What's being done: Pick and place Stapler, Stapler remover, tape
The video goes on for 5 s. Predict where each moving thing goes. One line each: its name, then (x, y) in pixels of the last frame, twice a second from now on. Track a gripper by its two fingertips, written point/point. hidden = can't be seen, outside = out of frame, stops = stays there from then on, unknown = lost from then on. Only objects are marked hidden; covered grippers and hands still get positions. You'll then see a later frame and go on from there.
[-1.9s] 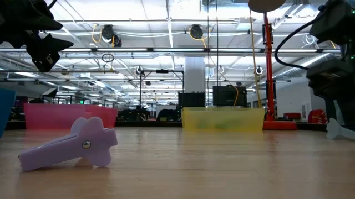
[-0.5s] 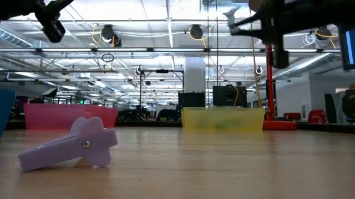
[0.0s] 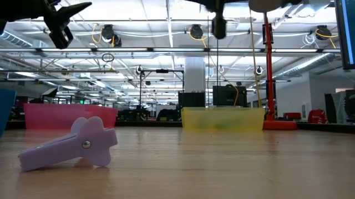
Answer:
pale blue-gray staple remover: hidden hidden (121, 1) (121, 2) (121, 4) (115, 4) (110, 5) (103, 4) (77, 8) hidden hidden
robot's left gripper: (89, 0)/outside outside outside outside outside outside outside outside outside outside outside
robot's right gripper: outside outside outside outside/(123, 0) (125, 5)/(125, 8) (115, 13)/(115, 15) (115, 10)/(115, 12) (114, 5)/(115, 12) outside/(115, 2) outside/(116, 0) (118, 1)/(119, 13)

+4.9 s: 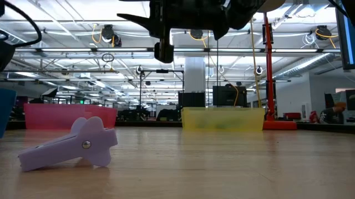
purple flower-shaped staple remover: (75, 145) (75, 145) (75, 145) (75, 145) (75, 145) (75, 145) (75, 145) (77, 143) (80, 143) (78, 116) (75, 81)
robot's right gripper: outside/(118, 11) (118, 2)/(119, 13) outside outside (137, 29)/(129, 40) (99, 47)/(95, 58) (91, 69)/(86, 82) (88, 115)/(85, 120) (93, 127)/(92, 127) (93, 127)/(93, 127) (83, 66)/(83, 68)

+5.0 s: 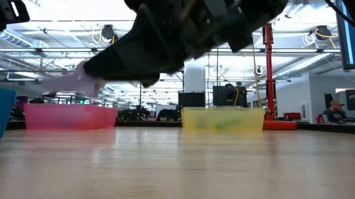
purple flower-shaped staple remover: (75, 81) (84, 31) (90, 1) (89, 1) (86, 1) hidden hidden hidden hidden hidden hidden
robot's left gripper: outside outside outside (90, 9)/outside outside outside outside outside outside outside outside
robot's right gripper: (83, 66)/(83, 68) outside outside outside outside outside outside (89, 0)/(95, 11) (97, 18)/(103, 27) stops

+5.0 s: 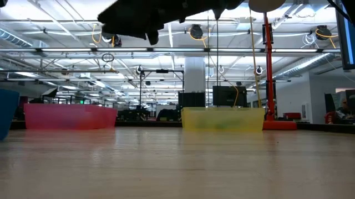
robot's left gripper: outside outside (72, 11)/(71, 5) (95, 29)/(96, 25) (95, 40)/(96, 36) (93, 49)/(94, 46) (78, 63)/(78, 60) (82, 54)/(81, 51) (83, 30)/(81, 25) (82, 37)/(78, 33) (83, 38)/(79, 34)
robot's right gripper: (98, 16)/(103, 25) (169, 17)/(171, 22) (217, 18)/(218, 23) (244, 23)/(245, 29) (262, 21)/(262, 28) (263, 40)/(264, 46) (268, 33)/(268, 39) (266, 33)/(265, 40) (270, 34)/(267, 43) (276, 45)/(272, 53) (281, 40)/(275, 49)

